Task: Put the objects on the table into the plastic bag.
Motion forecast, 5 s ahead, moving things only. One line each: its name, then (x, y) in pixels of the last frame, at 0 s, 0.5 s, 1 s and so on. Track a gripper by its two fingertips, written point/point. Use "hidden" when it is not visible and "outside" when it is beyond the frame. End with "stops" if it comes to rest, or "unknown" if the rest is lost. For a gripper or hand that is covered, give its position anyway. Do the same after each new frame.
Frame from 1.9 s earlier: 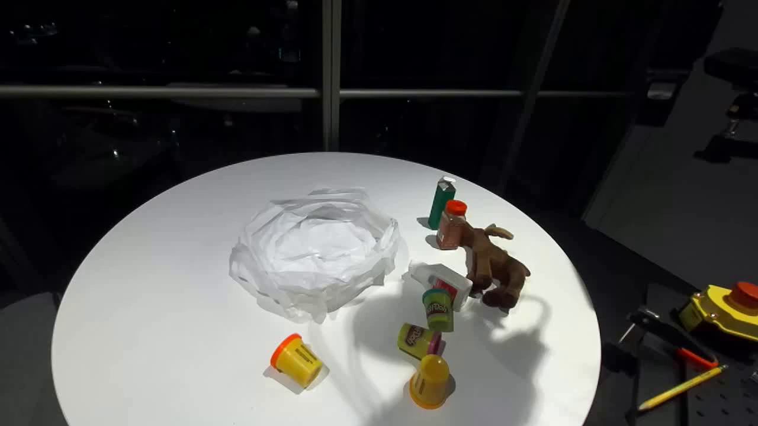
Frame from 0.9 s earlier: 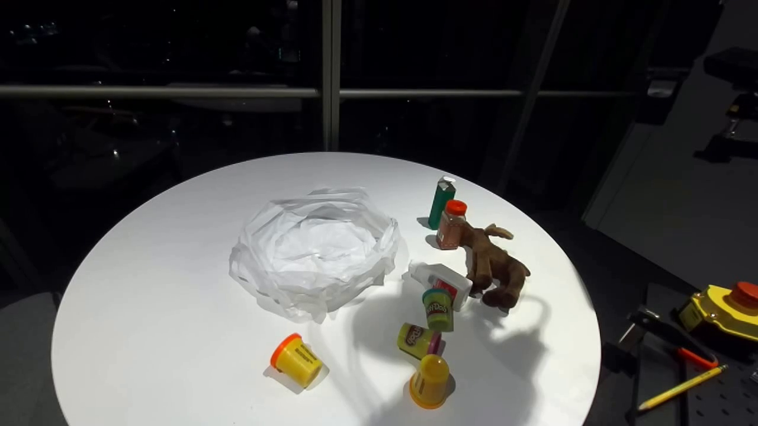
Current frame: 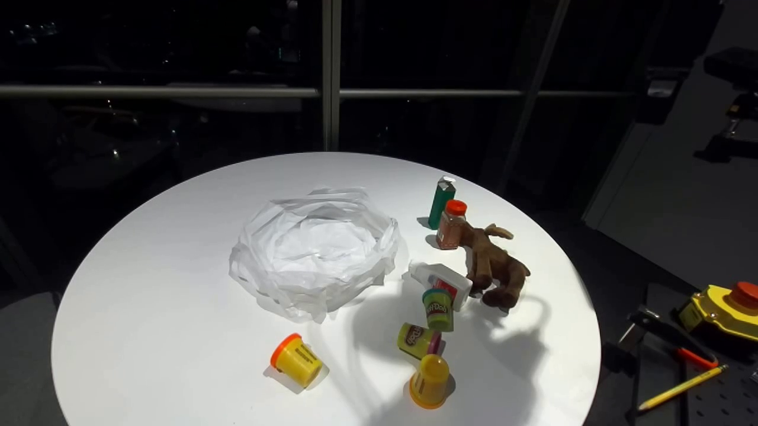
gripper: (657, 110)/(648, 122) (657, 110)/(648, 122) (616, 104)/(594, 109) (561, 104)/(530, 104) (552, 104)/(522, 104) (536, 115)/(506, 117) (515, 148)/(488, 153) (479, 160)/(454, 166) (460, 169)/(436, 173) (453, 181)/(429, 182) (452, 193)/(426, 193)

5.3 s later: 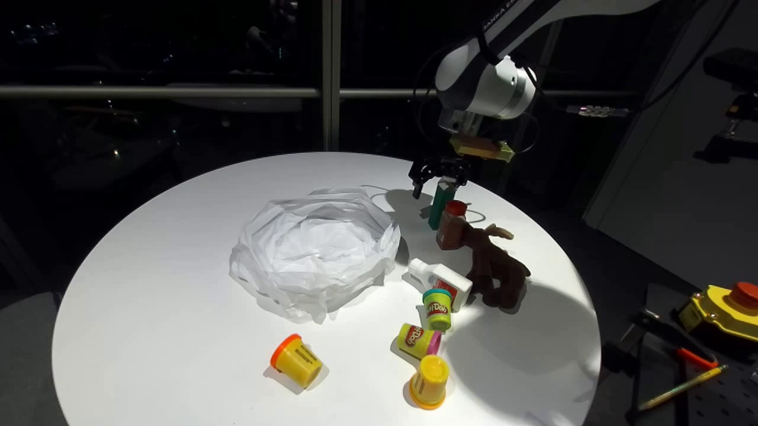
green box: (442, 204) (442, 204) (442, 204) (439, 204) (437, 206) (406, 194) (370, 180) (369, 170) (366, 193) (366, 219) (367, 234)
gripper: (447, 200)/(419, 198) (449, 200)/(417, 200) (449, 207)/(415, 207) (448, 204)/(418, 205) (445, 207)/(431, 208) (415, 199)/(399, 200) (377, 173)/(360, 178) (374, 163)/(359, 168) (369, 191)/(355, 193) (376, 230)/(361, 235) (355, 229)/(325, 242)

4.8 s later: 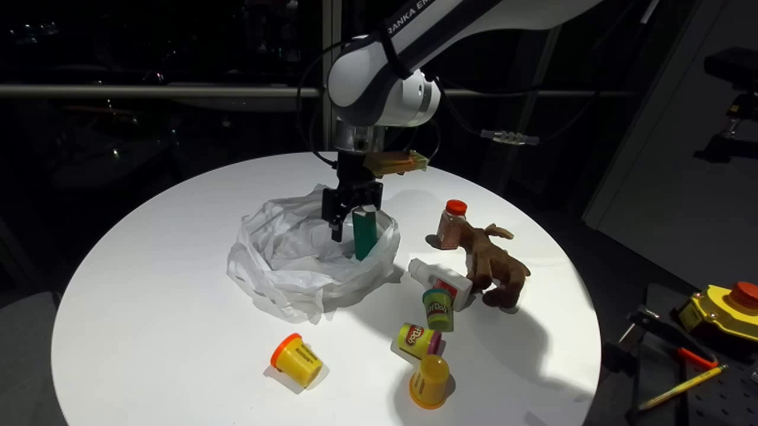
gripper: (366, 231)/(342, 241) (334, 218)/(301, 234) (339, 160)/(296, 176) (385, 132)/(338, 146) (387, 135)/(340, 149) (404, 132)/(359, 148) (441, 152)/(397, 160) (472, 175)/(428, 178) (479, 196)/(437, 201) (478, 201)/(438, 208) (476, 204)/(438, 210)

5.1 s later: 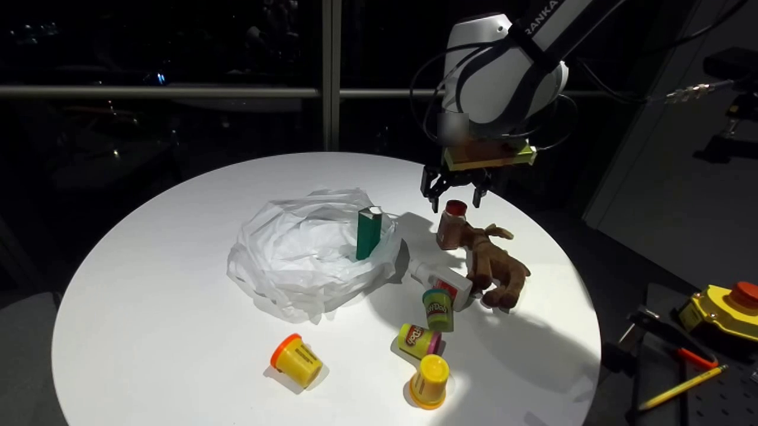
spice jar with red lid: (451, 225) (449, 223) (442, 191) (398, 126) (327, 156) (319, 194) (315, 217) stops
gripper: (475, 205)/(437, 211) (461, 210)/(441, 212) (459, 178)/(439, 179) (410, 100)/(386, 102) (339, 134)/(315, 138) (327, 184)/(305, 188) (327, 191)/(297, 195) (330, 152)/(288, 153) (372, 121)/(330, 120) (397, 152)/(356, 160) (449, 181)/(408, 192)

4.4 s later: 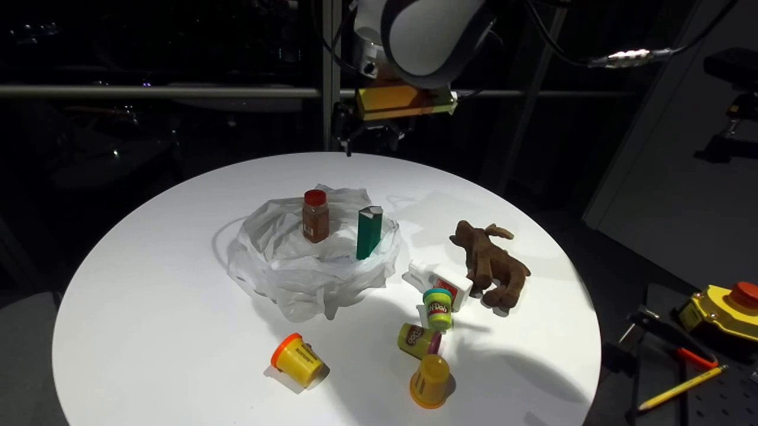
white bottle with red label: (442, 284) (442, 284) (442, 284) (442, 284) (442, 284) (442, 284) (442, 284) (444, 282) (442, 273) (441, 264) (416, 251)
gripper: (392, 146)/(350, 153) (438, 172)/(396, 182) (495, 207)/(457, 223) (486, 210)/(452, 229) (458, 226)/(425, 247) (455, 242)/(423, 265) (453, 252)/(425, 277) (444, 263)/(422, 284) (434, 275)/(424, 283) (436, 255)/(423, 262) (410, 238)/(396, 245)

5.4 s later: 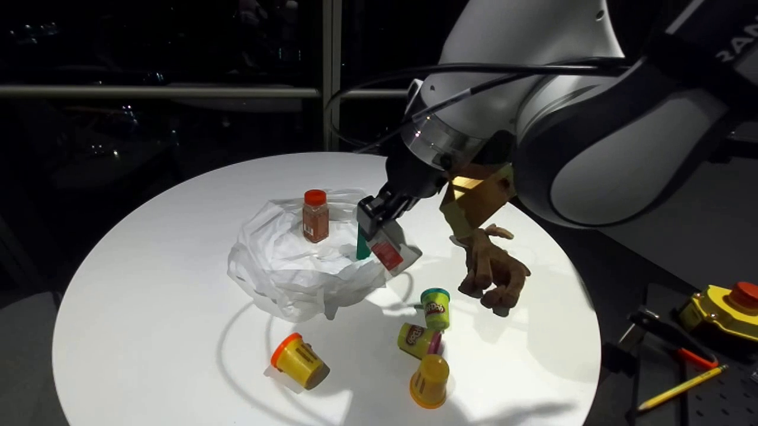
white bottle with red label: (390, 245) (341, 225) (321, 221) (298, 257) (293, 261) stops
gripper: (379, 228)/(364, 236) (330, 212)/(314, 219) (318, 210)/(304, 216) (306, 224)/(281, 232) (324, 204)/(284, 213) (369, 160)/(326, 162) (456, 192)/(411, 195) (487, 255)/(437, 251) (474, 285)/(425, 269) (470, 320)/(422, 308) (439, 338)/(407, 332)

